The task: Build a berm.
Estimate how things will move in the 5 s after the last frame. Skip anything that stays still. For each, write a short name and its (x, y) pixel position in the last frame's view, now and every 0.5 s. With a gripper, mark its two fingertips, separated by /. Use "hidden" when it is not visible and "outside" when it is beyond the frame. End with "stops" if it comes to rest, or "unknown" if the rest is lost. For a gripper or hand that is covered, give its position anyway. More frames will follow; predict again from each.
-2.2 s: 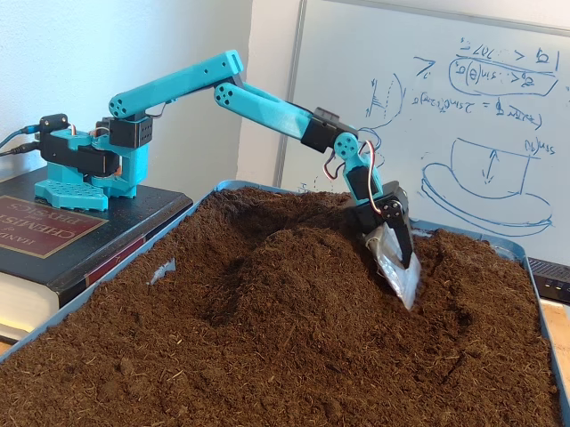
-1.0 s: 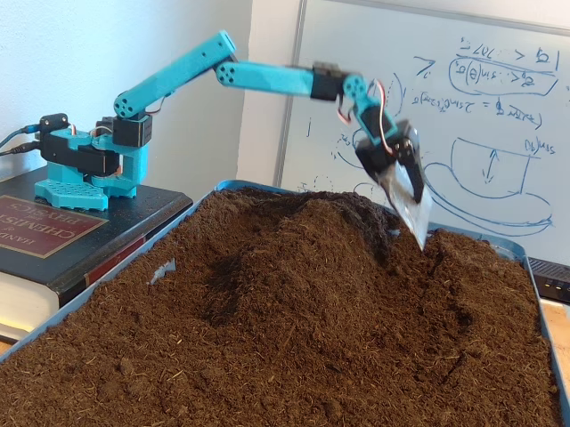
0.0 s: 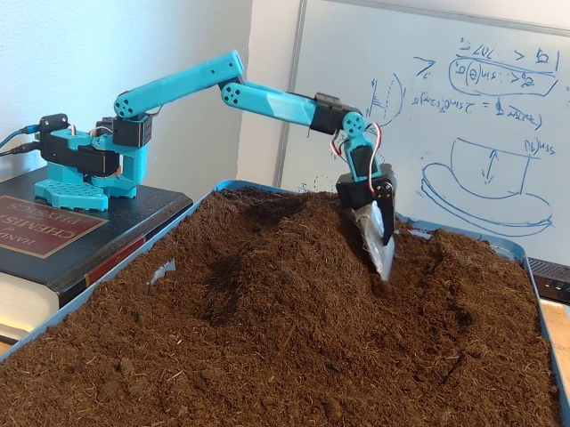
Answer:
silver foil scoop: (376, 238) (377, 221) (411, 231) (386, 345) (363, 335) (341, 325) (325, 313) (366, 311) (368, 308) (350, 283) (301, 253)
black robot gripper: (386, 246)/(378, 246) (387, 225)/(378, 227) (427, 234)/(416, 239) (402, 348)/(392, 350) (379, 340)/(369, 341) (355, 332)/(346, 332) (339, 320)/(330, 320) (379, 318)/(369, 318) (381, 313)/(372, 314) (362, 288)/(353, 290) (314, 260)/(303, 261)

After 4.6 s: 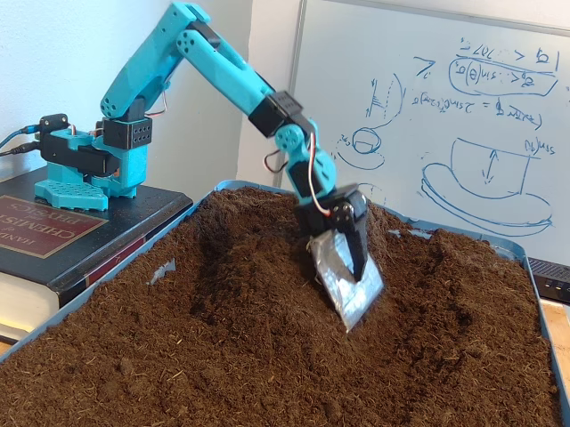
silver foil scoop: (346, 278) (290, 247) (233, 217) (176, 187) (194, 197) (212, 206) (230, 216) (254, 207) (244, 189) (226, 168) (199, 189)
black robot gripper: (358, 282)/(349, 284) (302, 255)/(291, 256) (247, 228)/(233, 227) (191, 201)/(175, 199) (207, 209)/(193, 207) (224, 216)/(211, 215) (240, 224)/(229, 223) (265, 220)/(255, 220) (255, 202)/(245, 202) (237, 180)/(227, 180) (209, 200)/(199, 200)

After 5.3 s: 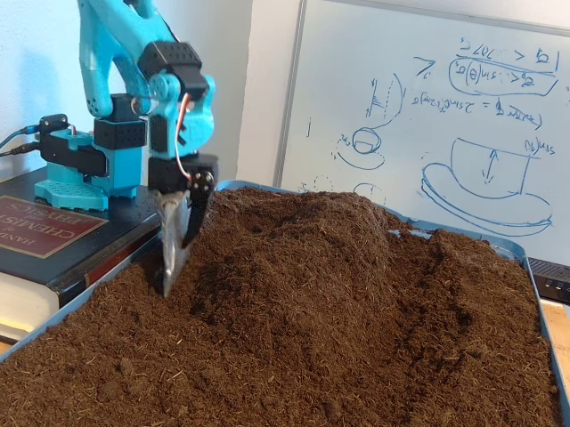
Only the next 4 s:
silver foil scoop: (175, 240) (206, 252) (253, 214) (301, 176) (267, 175) (236, 176) (215, 190) (193, 204) (180, 213)
black robot gripper: (184, 248)/(174, 248) (223, 261)/(209, 261) (269, 221)/(258, 223) (315, 181)/(306, 185) (281, 179)/(272, 182) (249, 179)/(240, 183) (227, 195)/(218, 197) (205, 211)/(196, 212) (192, 221)/(183, 221)

